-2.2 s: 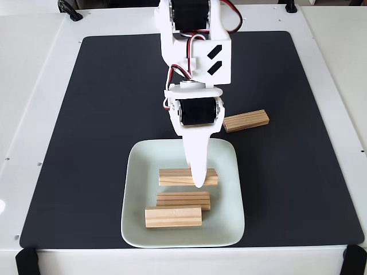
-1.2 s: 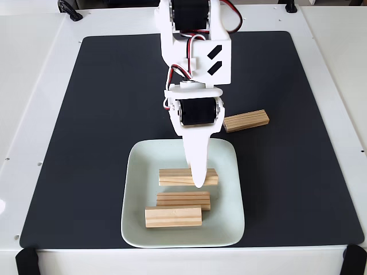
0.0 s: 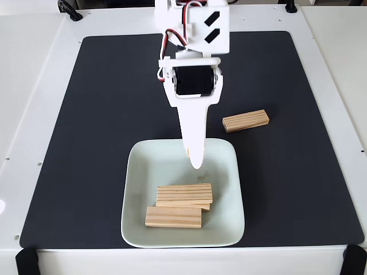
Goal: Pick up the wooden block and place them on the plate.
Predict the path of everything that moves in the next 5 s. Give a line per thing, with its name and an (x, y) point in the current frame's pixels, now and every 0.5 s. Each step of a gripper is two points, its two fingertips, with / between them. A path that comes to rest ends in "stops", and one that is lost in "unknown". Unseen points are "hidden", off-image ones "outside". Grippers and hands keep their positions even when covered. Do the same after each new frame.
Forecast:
gripper: (191, 156)/(195, 165) (202, 89)/(203, 89) (203, 56)/(203, 56) (228, 88)/(228, 88) (239, 116)/(239, 116) (242, 108)/(248, 117) (236, 101)/(245, 117) (238, 107)/(247, 122) (238, 106)/(257, 136) (242, 112)/(263, 142) (240, 110)/(261, 140)

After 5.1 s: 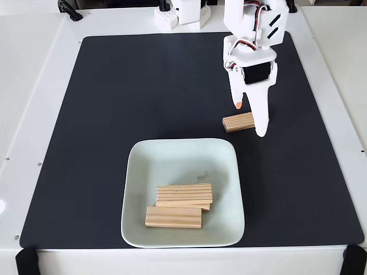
wooden block: (246, 121) (246, 121) (246, 121) (247, 123) (249, 118) (250, 101) (241, 94) (189, 126) (180, 153) (181, 166) (180, 168)
gripper: (238, 107)/(258, 138) (236, 110)/(254, 142) (238, 116)/(257, 148) (242, 121)/(262, 153) (241, 123)/(250, 137) (239, 112)/(243, 118) (227, 92)/(231, 95) (174, 124)/(172, 128) (176, 159)/(176, 165) (177, 163)/(177, 169) (176, 168)/(176, 174)

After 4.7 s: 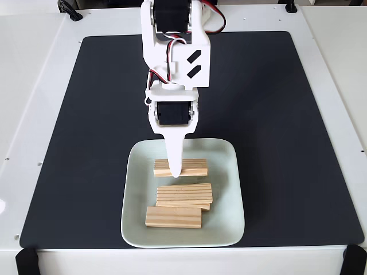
wooden block: (181, 168) (180, 168) (181, 179) stops
gripper: (177, 166)/(176, 173) (176, 168)/(176, 174) (176, 160)/(174, 187) (178, 148)/(178, 152) (191, 116)/(191, 116) (164, 33)/(164, 33) outside (148, 12)/(148, 12) (174, 64)/(174, 64) (183, 65)/(183, 65) (183, 64)/(183, 64)

